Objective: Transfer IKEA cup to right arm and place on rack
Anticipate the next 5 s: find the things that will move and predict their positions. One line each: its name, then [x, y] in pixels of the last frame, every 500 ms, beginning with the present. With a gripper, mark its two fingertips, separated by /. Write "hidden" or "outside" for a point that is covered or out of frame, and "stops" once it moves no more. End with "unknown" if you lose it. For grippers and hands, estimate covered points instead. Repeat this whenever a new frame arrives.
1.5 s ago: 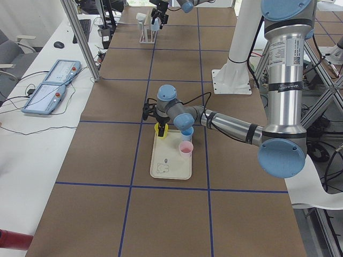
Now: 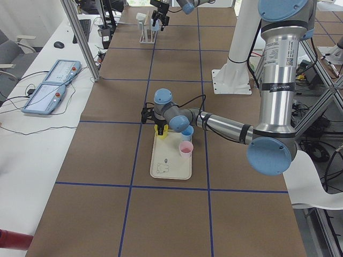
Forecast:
robot's left gripper: [160, 135]/[160, 129] [161, 132]/[161, 132] [156, 128]/[156, 127] [155, 106]/[155, 105] [156, 76]/[156, 76] [158, 57]/[158, 57] [162, 51]/[162, 51] [166, 50]/[166, 49] stops
robot's right gripper: [161, 31]/[154, 27] [161, 31]/[154, 27] [158, 36]/[149, 32] [156, 40]/[146, 37] [158, 43]/[147, 39] [166, 44]/[153, 41] [171, 48]/[158, 45] stops

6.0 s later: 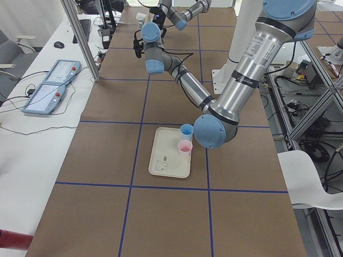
yellow cup: hidden hidden [132, 21] [131, 13] [130, 6] [133, 11] [137, 16] [139, 19] [139, 20] [140, 26] [140, 27]
robot's left gripper: [159, 63]/[156, 47] [149, 81]/[149, 65] [145, 100]/[147, 85] [145, 105]/[147, 90] stops
robot's right gripper: [156, 43]/[148, 41] [145, 32]/[137, 28] [137, 21]/[130, 16] [133, 9]/[126, 5] [131, 3]/[126, 3] [134, 8]/[129, 10] [138, 11]/[133, 14] [139, 13]/[134, 16] [139, 15]/[135, 18] [140, 14]/[134, 18] [140, 14]/[133, 15]

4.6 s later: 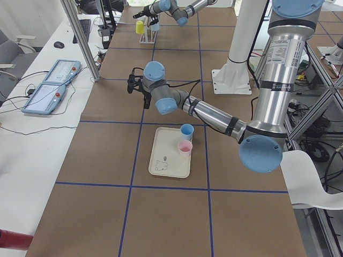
pink cup: [185, 148] [185, 148] [185, 148] [185, 148] [185, 148] [185, 148] [185, 148] [180, 145] [171, 138] [161, 117] [152, 88]
robot's left gripper: [145, 106]/[147, 91] [144, 108]/[147, 93] [145, 129]/[149, 114] [158, 150]/[162, 135] [177, 159]/[180, 144] [181, 156]/[183, 143] [182, 154]/[183, 147] [182, 151]/[182, 151] [171, 145]/[171, 145] [155, 123]/[155, 123] [151, 93]/[151, 92]
robot's right gripper: [140, 14]/[134, 18] [140, 15]/[133, 14] [145, 22]/[136, 15] [151, 29]/[143, 19] [163, 37]/[154, 30] [165, 38]/[156, 32] [165, 38]/[156, 32] [165, 39]/[157, 33] [164, 41]/[156, 35] [161, 47]/[152, 41] [161, 51]/[151, 45]

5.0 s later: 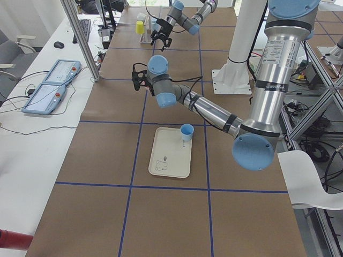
pink cup: [152, 86] hidden hidden hidden hidden hidden hidden hidden hidden hidden [152, 27]
robot's left gripper: [151, 91]/[151, 91] [156, 66]/[156, 65] [156, 56]/[156, 55] [158, 55]/[158, 55] [160, 55]/[160, 55] [163, 53]/[163, 53] [163, 52]/[163, 52] [163, 52]/[163, 51] [163, 57]/[160, 47] [154, 81]/[153, 66] [151, 103]/[151, 89]
robot's right gripper: [161, 51]/[151, 46] [163, 53]/[153, 48] [167, 54]/[156, 49] [168, 53]/[157, 48] [168, 53]/[157, 47] [168, 53]/[157, 47] [167, 53]/[157, 47] [165, 52]/[157, 48] [163, 52]/[155, 47] [156, 46]/[149, 41] [155, 32]/[149, 26]

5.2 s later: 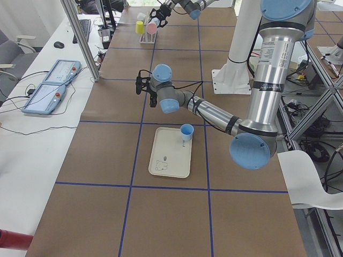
pink cup: [152, 27] [153, 17] [155, 7] [155, 4] [155, 7] [154, 10] [153, 12] [154, 15] [154, 17] stops
robot's left gripper: [151, 106]/[152, 92] [151, 113]/[153, 99] [151, 114]/[153, 100] [152, 114]/[153, 100] [152, 114]/[153, 100] [152, 115]/[153, 101] [152, 115]/[153, 101] [152, 115]/[153, 101] [152, 115]/[153, 101] [151, 116]/[153, 101] [150, 128]/[154, 113]
robot's right gripper: [155, 27]/[149, 21] [156, 14]/[150, 10] [156, 3]/[151, 1] outside [154, 1]/[149, 2] [153, 3]/[149, 5] [153, 5]/[148, 8] [152, 7]/[148, 10] [153, 7]/[147, 10] [151, 8]/[145, 9] [155, 16]/[147, 10]

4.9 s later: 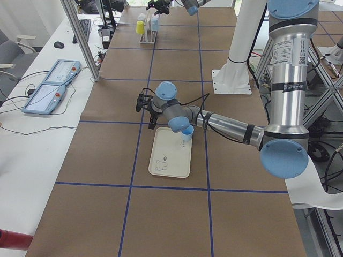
robot's left gripper: [150, 125]/[153, 111] [155, 134]/[158, 119] [166, 138]/[169, 124] [177, 142]/[180, 128] [184, 142]/[186, 129] [186, 141]/[187, 132] [186, 138]/[187, 135] [186, 137]/[186, 136] [178, 128]/[178, 128] [169, 101]/[169, 101] [164, 70]/[164, 70]
robot's right gripper: [154, 14]/[146, 10] [158, 20]/[151, 11] [164, 25]/[157, 19] [168, 27]/[160, 22] [168, 28]/[161, 23] [169, 29]/[161, 24] [169, 29]/[161, 24] [169, 29]/[161, 24] [165, 33]/[157, 28] [162, 39]/[153, 35] [164, 42]/[154, 39]

